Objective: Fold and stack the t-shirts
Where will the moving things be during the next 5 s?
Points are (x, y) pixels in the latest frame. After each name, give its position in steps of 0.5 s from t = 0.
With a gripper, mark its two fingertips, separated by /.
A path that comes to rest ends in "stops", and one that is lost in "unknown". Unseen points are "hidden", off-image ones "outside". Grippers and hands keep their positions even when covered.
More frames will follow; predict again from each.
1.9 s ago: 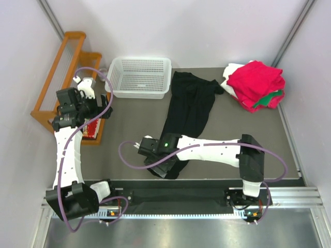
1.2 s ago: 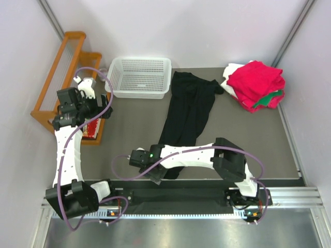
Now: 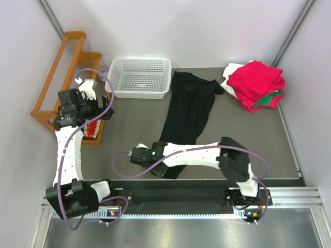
robot's right gripper: (164, 171)/(165, 169) (197, 176)/(199, 175) (176, 161)/(181, 158) (152, 166)/(159, 159) (144, 164)/(152, 155) (148, 163)/(151, 160) (160, 165)/(163, 162) (153, 167)/(160, 160) (148, 159)/(153, 154) (148, 160)/(153, 154) (151, 162)/(155, 158)

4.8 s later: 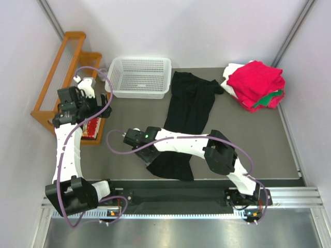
robot's right gripper: (150, 162)/(155, 157) (150, 163)/(155, 157) (147, 166)/(153, 159) (149, 162)/(154, 157) (153, 155)/(154, 155) (170, 162)/(170, 162) (173, 173)/(182, 164) (179, 167)/(189, 158) (180, 179)/(188, 170) (181, 178)/(187, 170) (176, 172)/(181, 165)

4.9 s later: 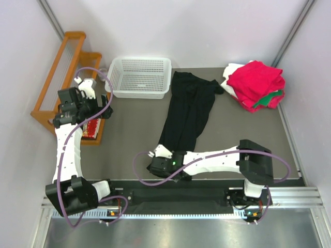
robot's left gripper: (95, 110)/(112, 110) (95, 110)/(112, 110) (95, 110)/(112, 110) (95, 110)/(112, 111) (95, 110)/(112, 110) (94, 108)/(111, 109) (94, 108)/(111, 108) (94, 107)/(111, 108) (95, 107)/(112, 108) (94, 105)/(112, 106) (94, 102)/(111, 103)
robot's right gripper: (178, 173)/(183, 166) (178, 169)/(180, 167) (188, 164)/(189, 163) (189, 157)/(190, 156) (185, 172)/(192, 164) (192, 180)/(197, 174) (189, 177)/(193, 172) (194, 169)/(194, 169) (195, 149)/(195, 149) (202, 166)/(202, 165) (177, 174)/(177, 173)

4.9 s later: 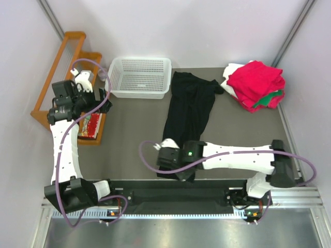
black t-shirt: (187, 122) (187, 122) (187, 121) (187, 121) (187, 121) (187, 121) (187, 121) (186, 121) (186, 121) (185, 126) (183, 132)
robot's left gripper: (94, 103)/(111, 104) (92, 101)/(110, 103) (93, 102)/(111, 104) (130, 122)/(142, 131) (142, 131)/(151, 138) (126, 121)/(136, 123) (106, 115)/(117, 116) (104, 118)/(115, 119) (104, 119)/(115, 120) (104, 118)/(115, 120) (101, 111)/(113, 115)
robot's right gripper: (184, 175)/(184, 174) (166, 184)/(172, 176) (165, 163)/(177, 152) (183, 176)/(194, 167) (178, 182)/(188, 172) (164, 185)/(172, 172) (173, 182)/(182, 169) (169, 171)/(179, 160) (168, 173)/(171, 169) (173, 175)/(174, 175) (170, 182)/(170, 181)

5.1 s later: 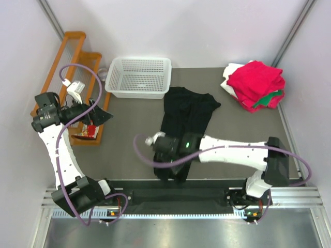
black t-shirt: (184, 131) (185, 126) (185, 124) (185, 123) stops
robot's left gripper: (101, 111)/(113, 115) (101, 110)/(112, 114) (101, 112)/(113, 116) (109, 115)/(120, 121) (119, 119)/(129, 125) (117, 118)/(129, 124) (117, 118)/(128, 125) (106, 112)/(119, 115) (101, 110)/(116, 111) (120, 115)/(131, 122) (140, 130)/(150, 138)
robot's right gripper: (173, 168)/(174, 168) (183, 135)/(184, 135) (185, 114)/(198, 109) (181, 118)/(198, 112) (170, 133)/(186, 128) (183, 131)/(199, 131) (186, 122)/(203, 121) (168, 120)/(184, 119) (161, 123)/(176, 122) (172, 114)/(190, 109) (191, 159)/(208, 155)

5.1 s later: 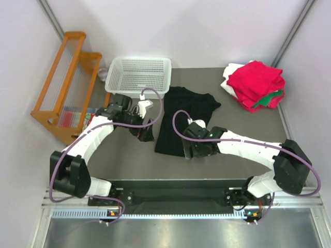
black t-shirt: (185, 121) (185, 121) (185, 121) (185, 121) (185, 121) (185, 121) (184, 120) (183, 126) (180, 135) (179, 131) (180, 128)
robot's left gripper: (145, 131)/(154, 140) (152, 138)/(162, 145) (158, 147)/(167, 154) (153, 147)/(163, 153) (156, 146)/(165, 152) (158, 148)/(159, 149) (158, 144)/(158, 144) (156, 147)/(156, 147) (152, 149)/(152, 149) (155, 144)/(155, 144) (170, 115)/(170, 115)
robot's right gripper: (188, 157)/(206, 154) (181, 156)/(196, 153) (181, 155)/(196, 152) (183, 153)/(197, 150) (183, 151)/(197, 148) (187, 156)/(193, 155) (191, 154)/(192, 153) (193, 158)/(193, 158) (193, 175)/(193, 174) (197, 139)/(197, 139) (198, 128)/(199, 128)

